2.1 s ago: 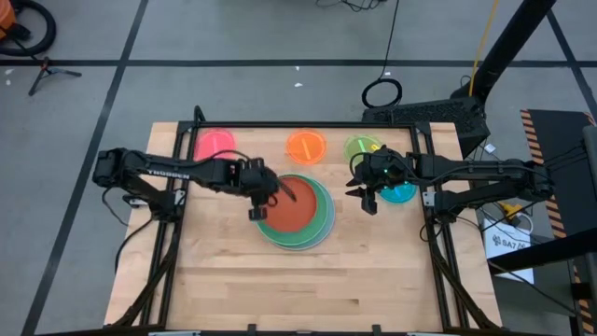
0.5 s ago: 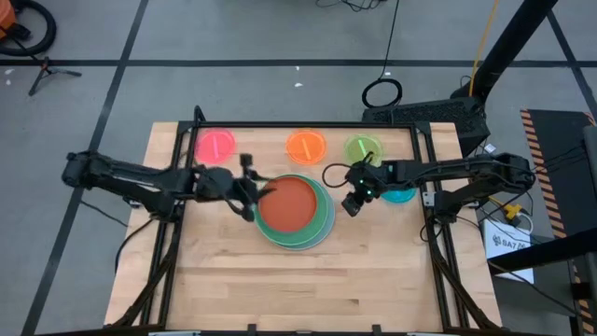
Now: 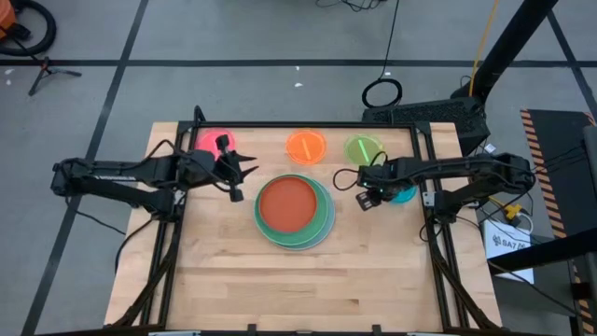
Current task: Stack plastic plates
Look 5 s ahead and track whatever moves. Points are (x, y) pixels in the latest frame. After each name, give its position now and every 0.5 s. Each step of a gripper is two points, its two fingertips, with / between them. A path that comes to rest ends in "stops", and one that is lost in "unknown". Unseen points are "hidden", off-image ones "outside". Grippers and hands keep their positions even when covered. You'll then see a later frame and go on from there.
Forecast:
small translucent blue plate: (396, 185) (396, 185) (396, 185) (396, 184) (396, 182) (396, 181) (357, 184) (319, 187) (300, 193) (294, 200) (288, 206)
robot's right gripper: (374, 199)/(379, 196) (358, 182)/(364, 179) (374, 189)/(379, 185) (374, 188)/(379, 183) (375, 187)/(376, 185) (380, 188)/(381, 188) (375, 194)/(375, 194) (334, 188)/(334, 188) (308, 215)/(308, 215) (306, 217)/(305, 216) (305, 216)/(304, 211)

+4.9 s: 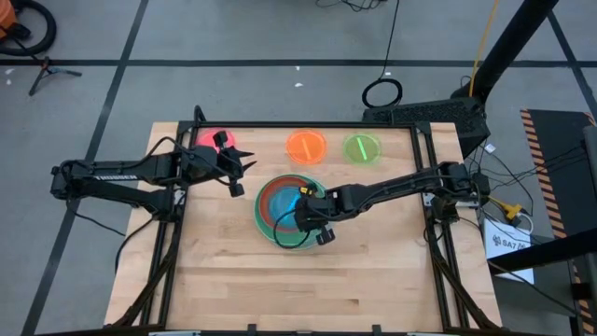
robot's left gripper: (254, 153)/(256, 161) (254, 154)/(256, 161) (253, 154)/(256, 161) (253, 149)/(256, 155) (257, 153)/(260, 158) (244, 149)/(249, 153) (223, 155)/(228, 159) (226, 156)/(230, 159) (228, 153)/(232, 156) stops
robot's right gripper: (305, 217)/(304, 213) (318, 212)/(316, 206) (321, 200)/(321, 195) (326, 189)/(326, 184) (346, 177)/(346, 173) (351, 173)/(351, 168) stops

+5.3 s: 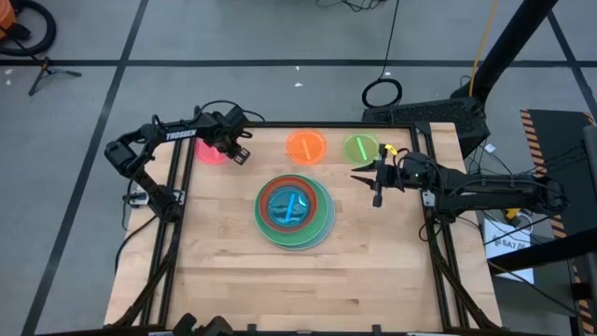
robot's left gripper: (228, 148)/(233, 152) (229, 149)/(234, 152) (223, 153)/(228, 157) (221, 158)/(227, 162) (223, 158)/(226, 160) (224, 162)/(225, 163) (231, 162)/(233, 163) (238, 162)/(240, 164) (227, 157)/(229, 158) (227, 156)/(233, 160) (229, 161)/(235, 166)

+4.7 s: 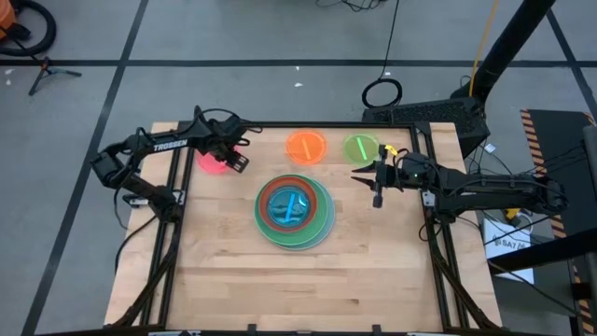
small translucent pink plate: (215, 155) (215, 155) (216, 155) (218, 156) (229, 160) (260, 169) (282, 186) (288, 203) stops
robot's left gripper: (227, 156)/(234, 161) (230, 162)/(236, 167) (232, 164)/(235, 167) (235, 165)/(235, 165) (240, 170)/(240, 170) (258, 186)/(258, 186) (279, 209)/(279, 209) (280, 223)/(280, 223) (280, 221)/(280, 222) (280, 219)/(280, 222) (275, 207)/(274, 210)

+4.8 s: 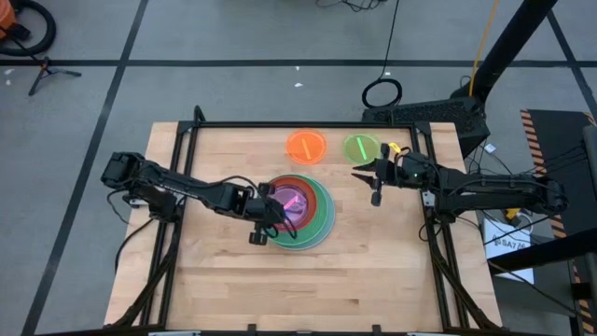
small translucent lime green plate: (362, 148) (362, 148) (362, 148) (362, 148) (362, 148) (362, 148) (362, 148) (361, 149) (357, 152) (352, 155) (323, 171)
robot's left gripper: (279, 215)/(278, 218) (268, 190)/(267, 194) (268, 165)/(268, 169) (259, 162)/(260, 166) (254, 153)/(255, 156) stops
robot's right gripper: (352, 173)/(353, 168) (349, 173)/(350, 169) (336, 166)/(338, 163) (336, 158)/(338, 156) (344, 156)/(347, 154) (343, 160)/(350, 156) (344, 160)/(348, 157) (346, 160)/(347, 159) (351, 161)/(351, 161) (346, 164)/(346, 164) (326, 184)/(326, 184)

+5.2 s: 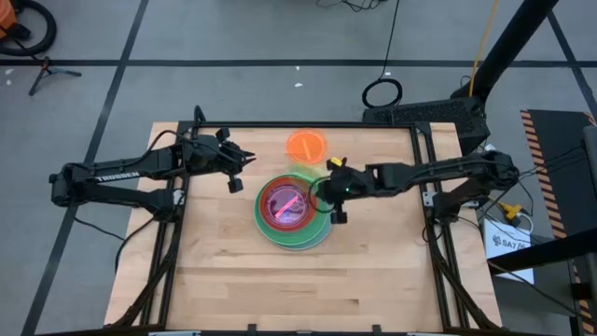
small translucent lime green plate: (305, 181) (294, 193) (287, 203) stops
robot's right gripper: (316, 194)/(316, 194) (300, 210)/(300, 209) (300, 219)/(300, 219) (300, 220)/(299, 216) (302, 212)/(301, 207) (310, 168)/(312, 164) (322, 141)/(326, 139) stops

